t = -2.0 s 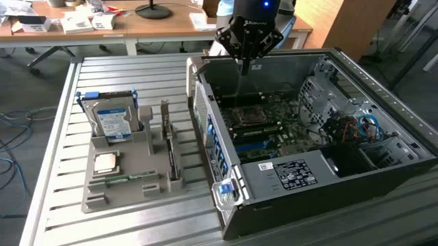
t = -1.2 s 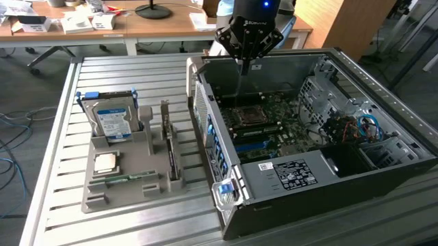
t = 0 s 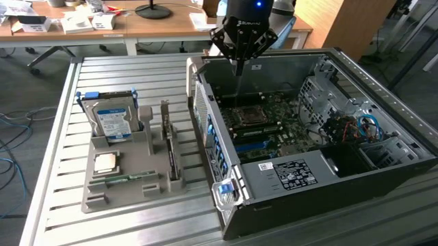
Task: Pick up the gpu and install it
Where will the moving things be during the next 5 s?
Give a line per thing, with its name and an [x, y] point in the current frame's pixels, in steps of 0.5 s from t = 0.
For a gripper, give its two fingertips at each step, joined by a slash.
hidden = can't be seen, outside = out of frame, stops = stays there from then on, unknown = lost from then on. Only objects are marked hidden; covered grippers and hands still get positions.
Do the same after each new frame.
gripper: [238, 72]/[238, 72] [234, 73]/[233, 73] [228, 74]/[228, 74] [222, 75]/[222, 75] [217, 76]/[217, 76] [212, 78]/[212, 78] [207, 79]/[207, 79] [202, 80]/[201, 80] [195, 82]/[195, 82] [188, 82]/[188, 82] [182, 83]/[181, 83]

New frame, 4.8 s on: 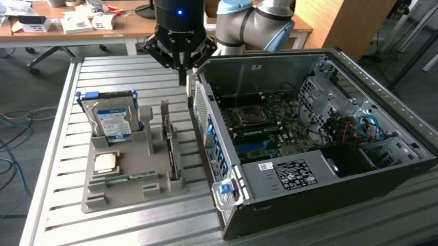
gripper: [184, 83]/[184, 83] [179, 83]/[179, 83] [175, 84]/[175, 84] [172, 84]/[171, 84] [170, 84]/[170, 84] [170, 84]/[170, 84] [170, 86]/[170, 86] [170, 89]/[170, 89] [170, 91]/[169, 91] [169, 94]/[169, 94] [168, 97]/[168, 97]

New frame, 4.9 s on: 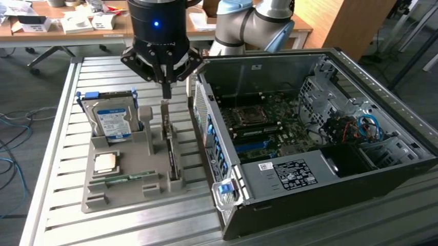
gripper: [168, 96]/[168, 96] [168, 99]/[168, 99] [168, 100]/[167, 100] [168, 100]/[167, 100] [168, 100]/[167, 100] [169, 100]/[166, 100] [174, 100]/[161, 100] [176, 100]/[158, 100] [176, 101]/[159, 101] [176, 104]/[159, 104] [176, 106]/[159, 107]

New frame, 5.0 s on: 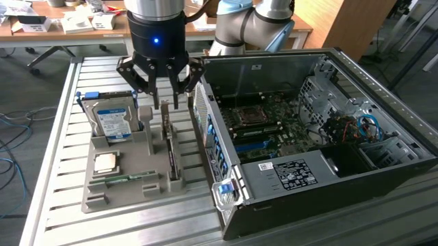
gripper: [176, 106]/[159, 107] [176, 109]/[159, 109] [176, 112]/[159, 112] [176, 116]/[158, 116] [177, 116]/[159, 117] [179, 117]/[161, 118] [181, 117]/[164, 118] [181, 118]/[164, 119] [181, 121]/[164, 122] [181, 124]/[164, 125] [181, 127]/[165, 128]

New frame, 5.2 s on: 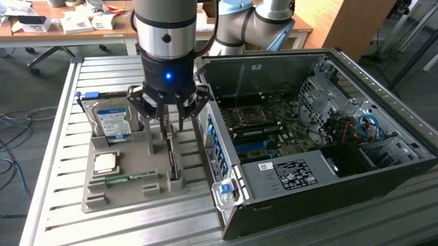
gripper: [181, 128]/[165, 129] [182, 131]/[165, 132] [182, 134]/[166, 135] [182, 137]/[166, 138] [182, 139]/[166, 140] [182, 140]/[166, 141] [182, 140]/[166, 142] [182, 141]/[167, 143] [182, 144]/[167, 146] [182, 146]/[167, 148] [182, 148]/[167, 149]

